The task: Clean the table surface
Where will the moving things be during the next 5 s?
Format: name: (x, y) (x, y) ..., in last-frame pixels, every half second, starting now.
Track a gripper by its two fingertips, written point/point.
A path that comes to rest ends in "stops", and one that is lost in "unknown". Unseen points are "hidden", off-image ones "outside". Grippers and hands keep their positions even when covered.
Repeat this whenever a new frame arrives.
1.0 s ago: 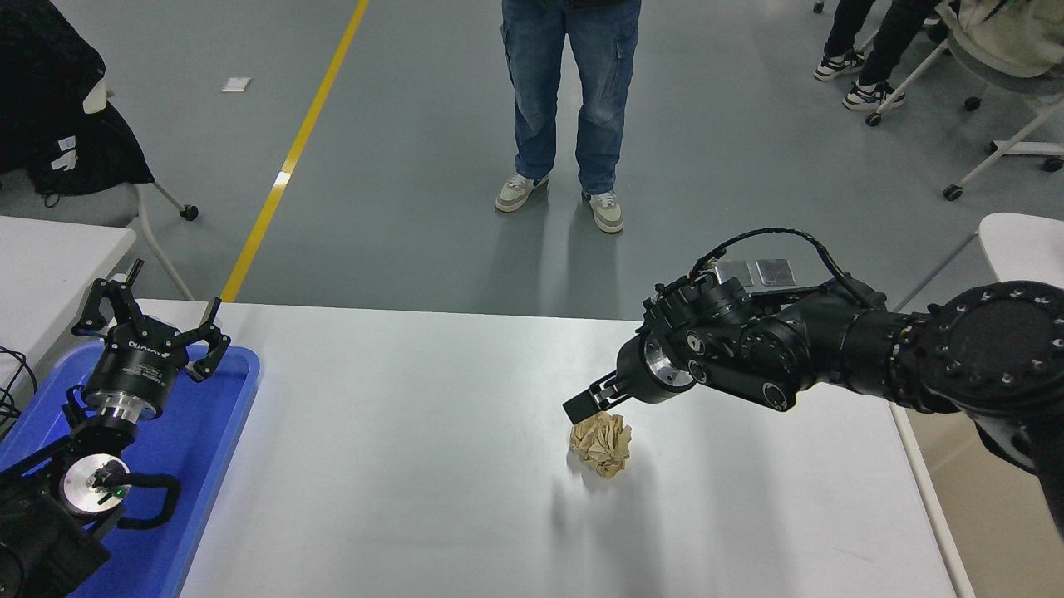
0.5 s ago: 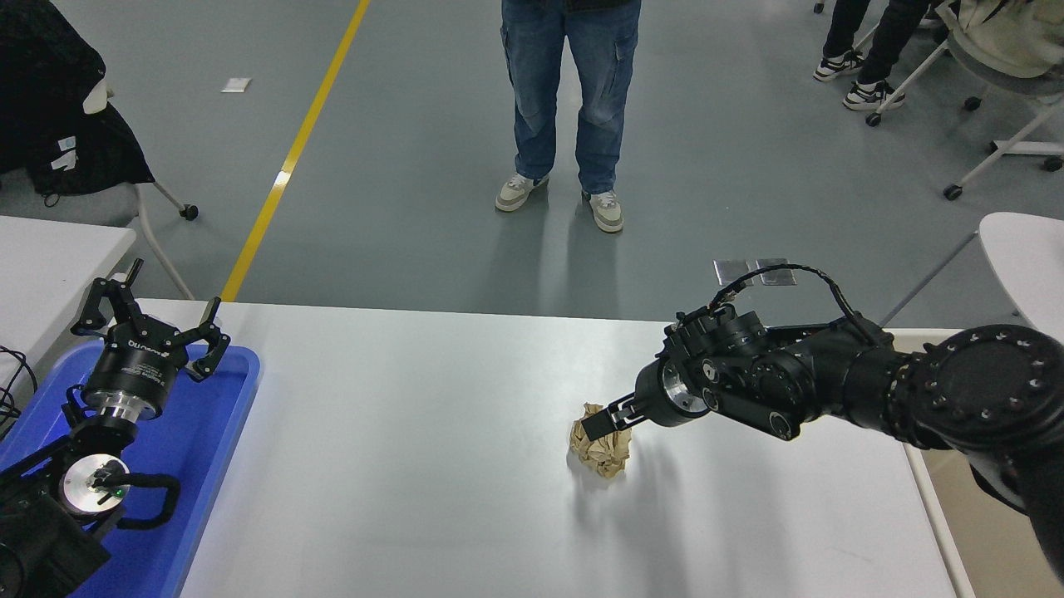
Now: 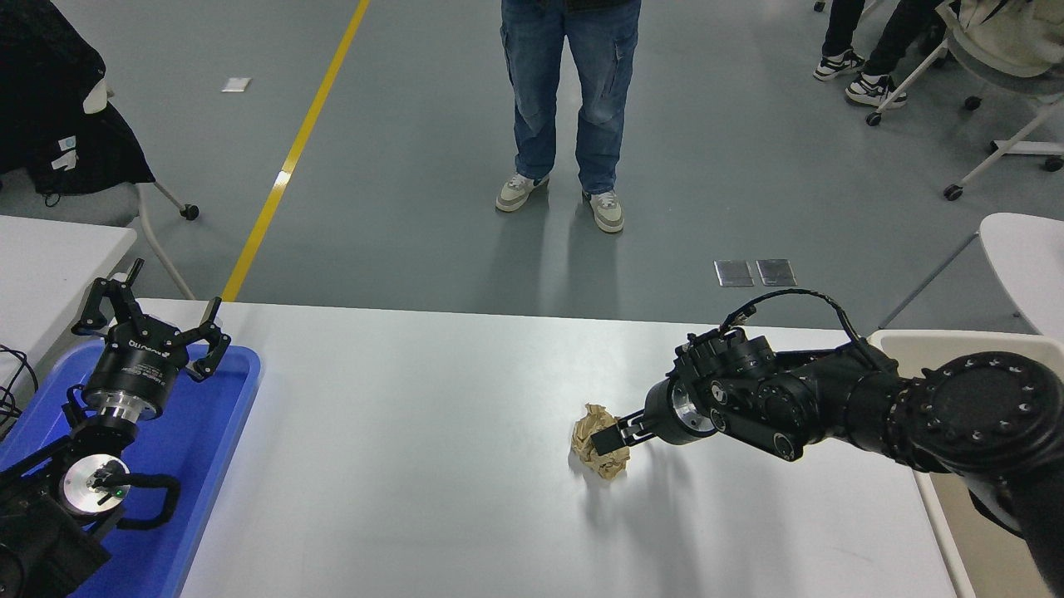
crumpled brown paper ball: (598, 442) (596, 442) (577, 453) (560, 421) (534, 351) (632, 259) (789, 200) (967, 232) (1054, 329) hidden (1060, 455)
robot's right gripper: (593, 449)/(642, 427) (601, 444)/(603, 443) (587, 452)/(587, 452) (578, 428)/(578, 428) (533, 357)/(533, 357) (641, 253)/(641, 253) (820, 203)/(820, 203) (997, 244)/(997, 244) outside outside outside

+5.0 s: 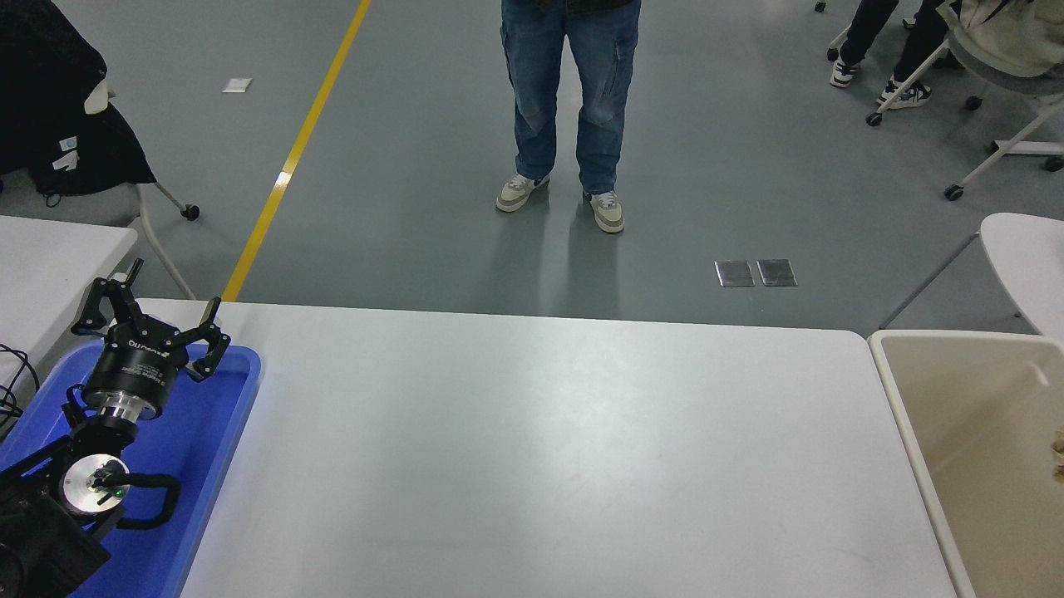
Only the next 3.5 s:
crumpled brown paper ball: (1062, 453) (964, 521) hidden hidden hidden hidden hidden hidden
robot's right gripper: outside (1052, 430)/outside (1037, 369)/outside outside outside outside/(1050, 44) outside/(947, 70) (935, 112)/(874, 168)

